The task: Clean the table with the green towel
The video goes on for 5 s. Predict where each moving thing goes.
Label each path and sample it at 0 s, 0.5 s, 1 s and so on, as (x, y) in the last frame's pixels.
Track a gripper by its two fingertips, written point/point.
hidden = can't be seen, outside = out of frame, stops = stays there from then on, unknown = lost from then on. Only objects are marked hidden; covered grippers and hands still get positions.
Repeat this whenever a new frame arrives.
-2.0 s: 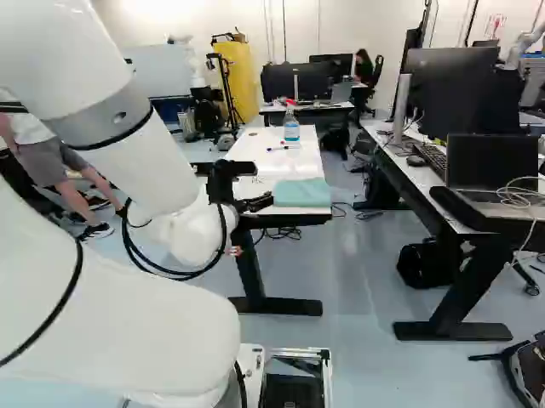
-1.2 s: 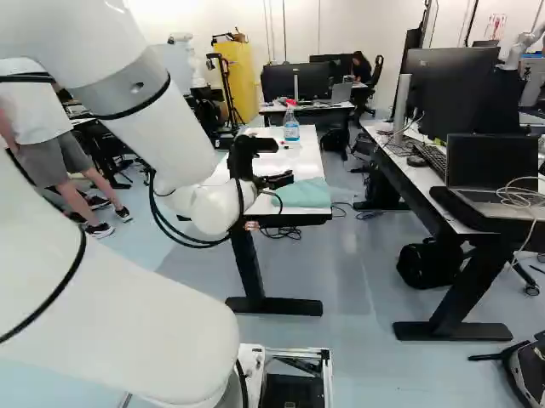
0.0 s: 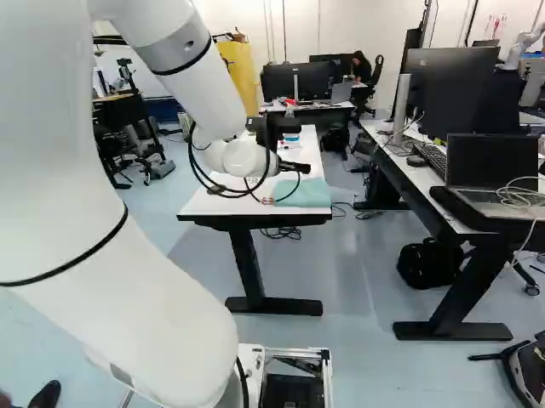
green towel: (301, 192) (301, 192) (301, 192) (301, 192) (301, 192) (301, 191) (301, 190) (301, 190) (299, 184) (290, 178) (278, 176)
robot's right gripper: (274, 168)/(308, 171) (277, 173)/(310, 176) (280, 181)/(312, 185) (284, 184)/(316, 188) (284, 184)/(316, 188) (285, 188)/(315, 193) (296, 192)/(305, 193) (298, 186)/(303, 187) (297, 178)/(302, 179) (287, 172)/(292, 173) (275, 170)/(280, 170)

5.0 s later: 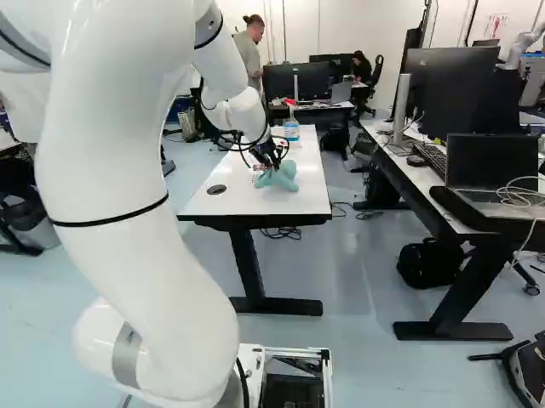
green towel: (278, 176) (267, 175) (261, 175) (261, 179) (261, 183) (261, 184) (261, 183) (261, 181) (262, 176) (258, 173) (250, 174)
robot's right gripper: (275, 170)/(280, 170) (264, 168)/(269, 168) (257, 168)/(262, 168) (258, 175)/(263, 175) (259, 181)/(263, 181) (259, 183)/(263, 183) (258, 186)/(263, 186) (260, 182)/(264, 182) (261, 177)/(265, 177) (256, 173)/(260, 173) (246, 174)/(250, 174)

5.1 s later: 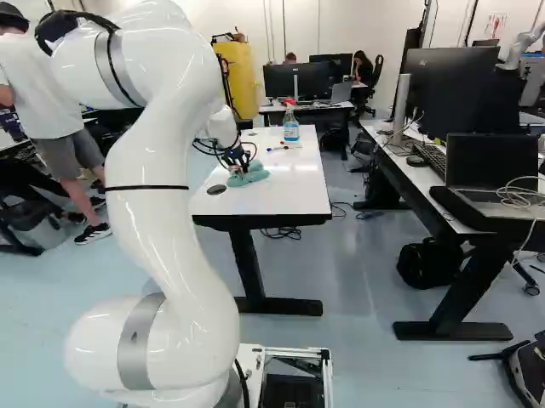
green towel: (248, 174) (244, 178) (250, 182) (261, 182) (265, 177) (262, 173) (254, 173) (247, 177) (249, 180) (253, 182) (257, 185)
robot's right gripper: (244, 175)/(248, 175) (242, 180)/(246, 180) (248, 183)/(253, 183) (260, 183)/(264, 182) (264, 178)/(268, 178) (259, 173)/(263, 173) (249, 174)/(253, 173) (242, 178)/(247, 177) (244, 182)/(248, 182) (252, 186)/(257, 186) (255, 185)/(260, 185)

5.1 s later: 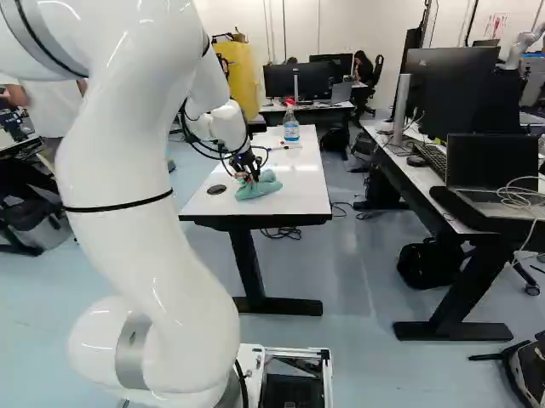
green towel: (258, 185) (257, 187) (257, 188) (258, 185) (264, 177) (272, 171) (280, 164) (281, 159) (280, 158) (280, 162) (279, 167)
robot's right gripper: (255, 183)/(259, 183) (253, 180)/(258, 179) (252, 185)/(257, 185) (253, 181)/(258, 181) (263, 168)/(268, 168) (274, 163)/(279, 163) (280, 158)/(285, 158) (280, 154)/(284, 154) (278, 150)/(282, 150) (278, 157)/(282, 157) (279, 164)/(283, 164)

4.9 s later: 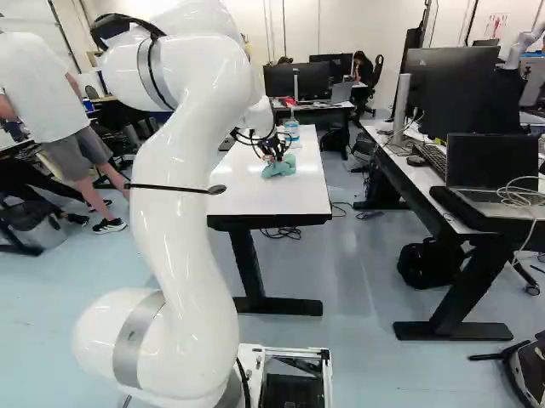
robot's right gripper: (278, 163)/(283, 163) (279, 167)/(283, 167) (279, 167)/(283, 167) (278, 169)/(283, 169) (280, 166)/(284, 166) (278, 162)/(282, 162) (270, 161)/(273, 161) (264, 165)/(268, 165) (266, 169)/(270, 169) (276, 169)/(280, 169) (285, 167)/(289, 167)

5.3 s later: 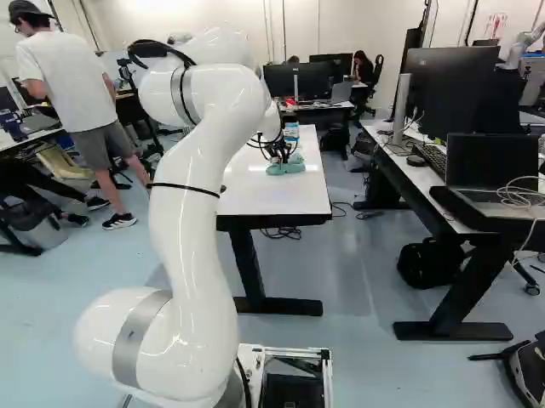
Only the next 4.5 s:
green towel: (286, 165) (282, 161) (274, 164) (268, 167) (269, 170) (271, 172) (272, 175) (271, 176) stops
robot's right gripper: (284, 164)/(288, 164) (278, 161)/(282, 161) (270, 163)/(274, 163) (265, 167)/(269, 167) (264, 171)/(268, 171) (266, 171)/(271, 171) (268, 170)/(272, 170) (267, 172)/(272, 172) stops

